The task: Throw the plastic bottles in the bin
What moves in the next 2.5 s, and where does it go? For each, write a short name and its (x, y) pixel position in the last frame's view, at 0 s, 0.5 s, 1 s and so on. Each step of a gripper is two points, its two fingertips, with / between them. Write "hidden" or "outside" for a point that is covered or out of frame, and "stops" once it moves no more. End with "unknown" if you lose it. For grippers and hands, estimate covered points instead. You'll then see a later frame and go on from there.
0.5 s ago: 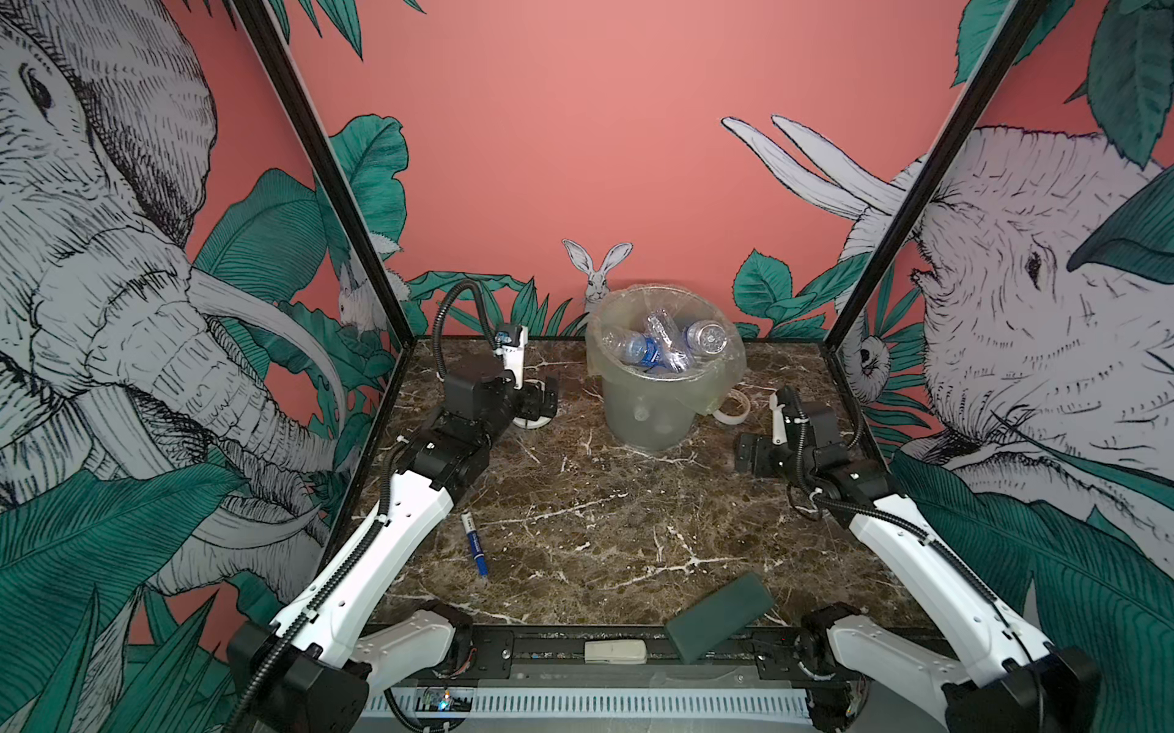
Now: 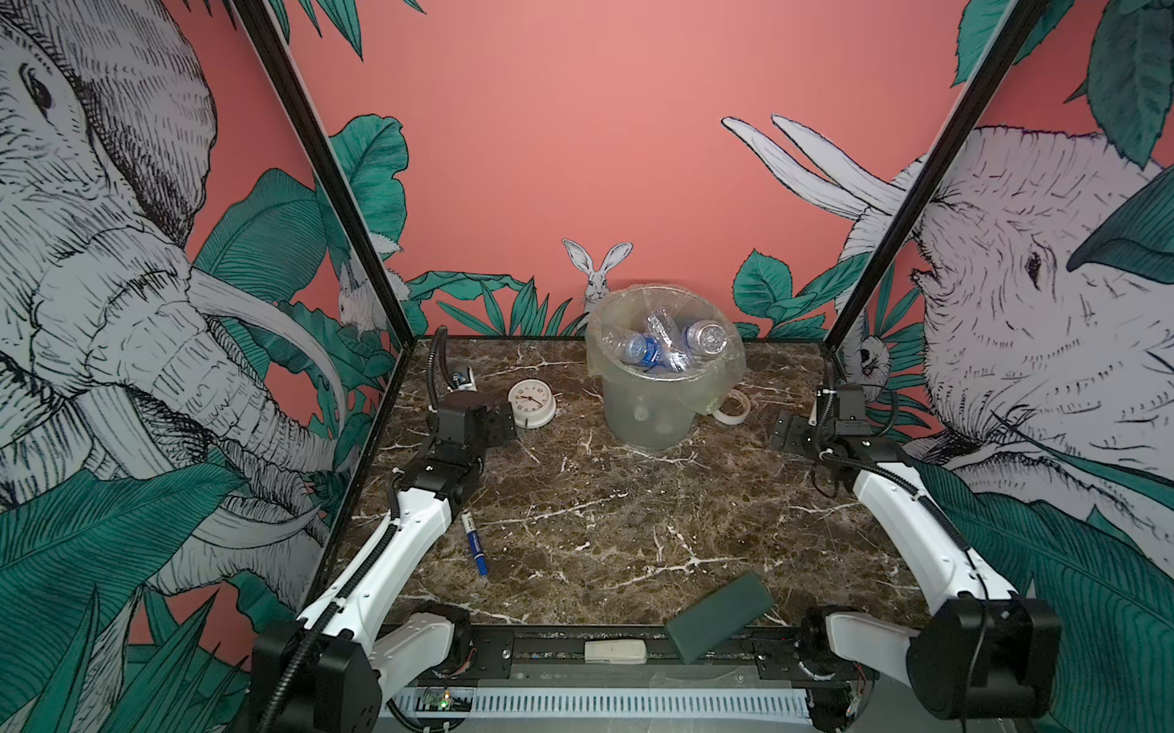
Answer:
left gripper: (510, 407)/(514, 434) (501, 432)/(501, 458) (506, 441)/(505, 465) stops
right gripper: (772, 416)/(767, 443) (774, 427)/(770, 451) (763, 431)/(761, 454) (753, 439)/(751, 461) stops

